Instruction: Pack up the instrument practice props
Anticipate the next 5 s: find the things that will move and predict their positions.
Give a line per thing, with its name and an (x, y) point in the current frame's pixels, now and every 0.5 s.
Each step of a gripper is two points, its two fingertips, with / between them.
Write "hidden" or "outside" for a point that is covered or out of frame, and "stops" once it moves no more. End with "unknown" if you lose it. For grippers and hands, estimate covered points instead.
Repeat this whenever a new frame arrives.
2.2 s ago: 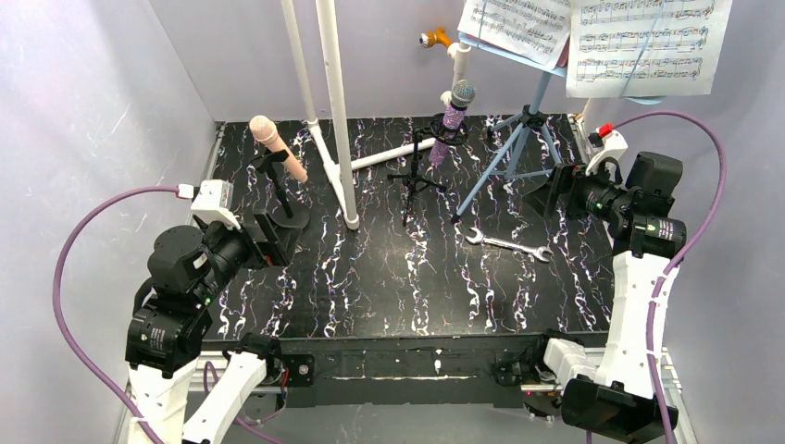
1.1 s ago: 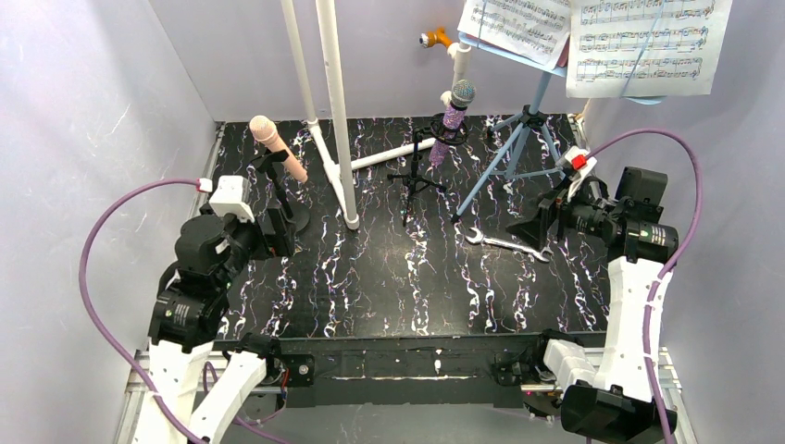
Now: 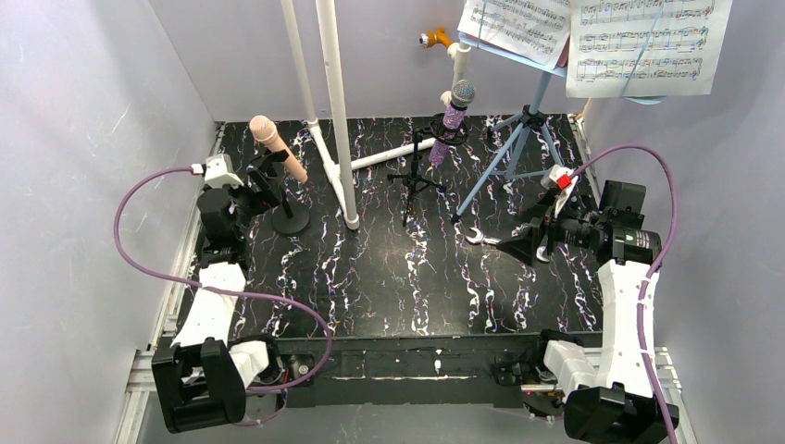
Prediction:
pink toy microphone: (277, 147) (277, 147) (277, 148) (284, 160) (308, 197) (326, 226) (345, 237) (387, 252) (433, 254) (457, 233) (463, 227)
black round-base microphone stand: (282, 196) (282, 196) (284, 198) (291, 210) (304, 248) (321, 274) (342, 289) (372, 297) (404, 291) (429, 268) (433, 265)
robot's left gripper: (249, 184)/(276, 179) (271, 172)/(283, 172) (274, 167)/(281, 168) (277, 180)/(285, 182) (308, 222)/(315, 226) (325, 240)/(330, 246) (349, 251)/(353, 258) (400, 278)/(402, 286) (432, 249)/(436, 257) (446, 234)/(451, 241) (446, 232)/(451, 238)
robot's right gripper: (496, 244)/(512, 218) (496, 243)/(513, 217) (496, 243)/(513, 217) (496, 243)/(513, 217) (497, 245)/(514, 219) (497, 247)/(514, 222) (496, 249)/(514, 225) (497, 249)/(514, 226) (496, 249)/(514, 225) (495, 246)/(508, 220) (484, 246)/(488, 214)

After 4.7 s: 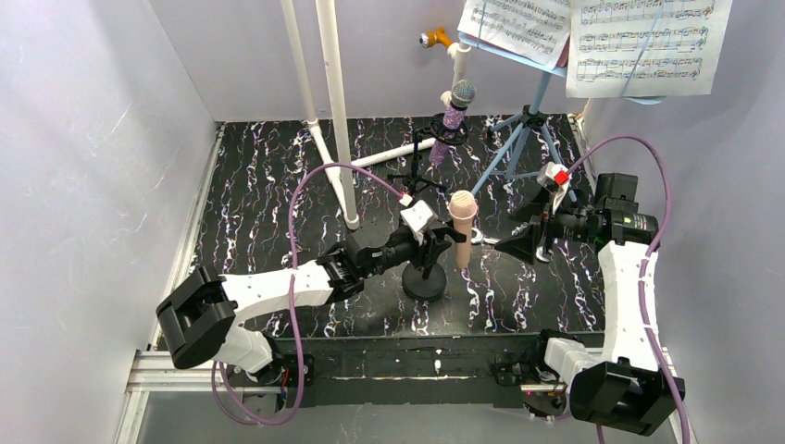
pink toy microphone: (462, 226) (463, 227) (466, 230) (467, 230) (467, 229) (467, 230) (467, 231) (467, 231) (474, 226) (486, 219) (499, 216)
robot's left gripper: (447, 233)/(452, 240) (447, 232)/(452, 238) (453, 238)/(459, 246) (449, 235)/(470, 264) (422, 245)/(441, 279) (420, 245)/(436, 283) (432, 215)/(444, 251) (448, 230)/(450, 239) (448, 229)/(450, 239) (444, 225)/(448, 235) (433, 216)/(447, 247)
robot's right gripper: (494, 245)/(506, 218) (483, 246)/(486, 214) (476, 250)/(473, 215) (470, 255)/(463, 221) (465, 251)/(457, 220) (462, 236)/(458, 221) (462, 236)/(458, 221) (462, 237)/(459, 221) (467, 230)/(465, 215) (487, 221)/(487, 205) (494, 214)/(496, 200)

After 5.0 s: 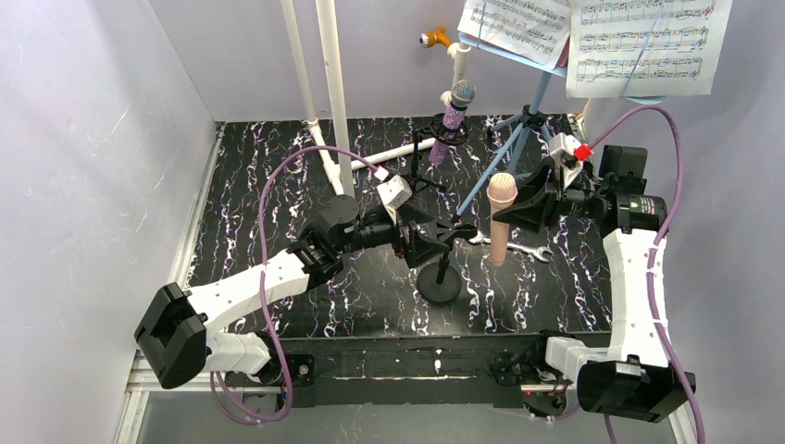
pink toy microphone: (500, 216) (504, 214) (506, 211) (508, 203) (509, 198) (511, 200) (487, 194) (441, 193) (387, 216) (357, 229) (317, 227)
robot's left gripper: (435, 216)/(448, 245) (417, 214)/(432, 238) (427, 209)/(438, 225) (458, 202)/(473, 225) (489, 199)/(508, 222) (508, 216)/(514, 222) (506, 217)/(511, 222) (475, 211)/(480, 218) (422, 217)/(428, 225) (367, 238)/(375, 244) (336, 247)/(344, 251)
robot's right gripper: (493, 215)/(494, 201) (496, 211)/(498, 197) (498, 208)/(499, 197) (501, 198)/(502, 189) (504, 187)/(505, 179) (505, 183)/(506, 176) (504, 195)/(506, 177) (504, 209)/(504, 184) (498, 215)/(504, 192) (491, 235)/(506, 217) (488, 246)/(504, 229)

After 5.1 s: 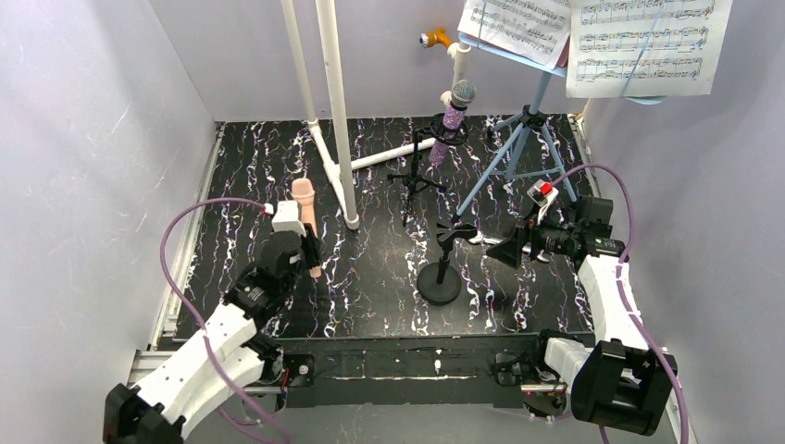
pink toy microphone: (308, 226) (299, 203) (301, 184) (304, 184) (300, 186) (291, 190) stops
robot's left gripper: (308, 239)/(317, 239) (299, 206)/(306, 202) (305, 196)/(312, 192) (303, 201)/(319, 191) (298, 201)/(318, 187) (297, 214)/(319, 201) (281, 223)/(307, 209) (284, 223)/(309, 209) (311, 241)/(323, 224) (358, 245)/(372, 257) (387, 257)/(402, 283)

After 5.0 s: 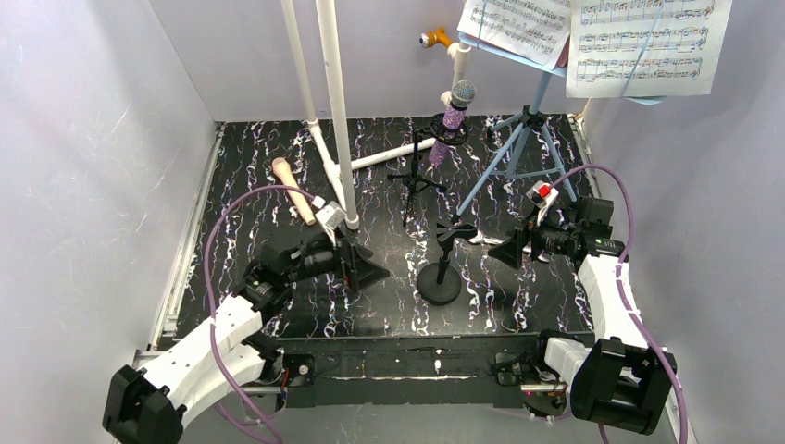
black round-base microphone stand: (443, 265) (443, 265) (443, 265) (443, 265) (443, 264) (432, 262) (391, 255) (350, 248) (311, 236) (283, 216) (268, 198)
robot's left gripper: (375, 252)/(389, 273) (407, 253)/(422, 288) (427, 242)/(443, 277) (436, 240)/(451, 269) (449, 240)/(457, 255) (454, 247)/(455, 249) (438, 250)/(439, 252) (400, 243)/(402, 245) (338, 221)/(340, 221) (287, 201)/(289, 201) (266, 181)/(268, 181)

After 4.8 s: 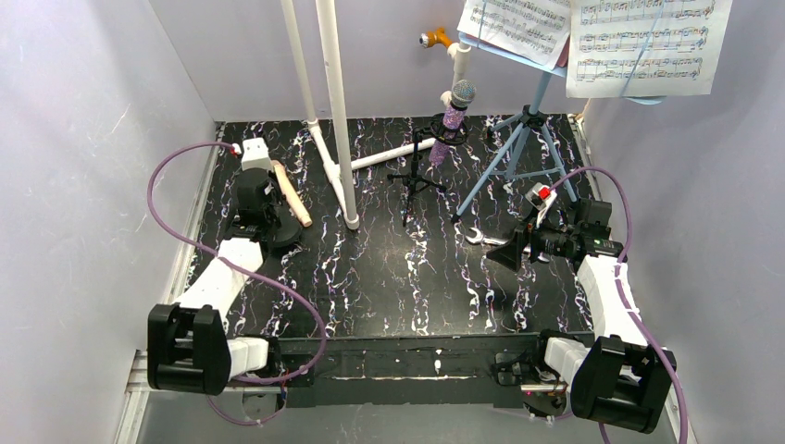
black round-base microphone stand: (272, 202) (259, 188) (245, 171) stops
robot's left gripper: (263, 175)/(265, 175) (242, 164)/(244, 163) (231, 149)/(233, 149) (219, 159)/(250, 150) (225, 172)/(260, 162) (299, 217)/(325, 220) (359, 241)/(381, 256) (399, 215)/(425, 239) (418, 175)/(445, 199) (401, 153)/(430, 170) (405, 148)/(426, 160)

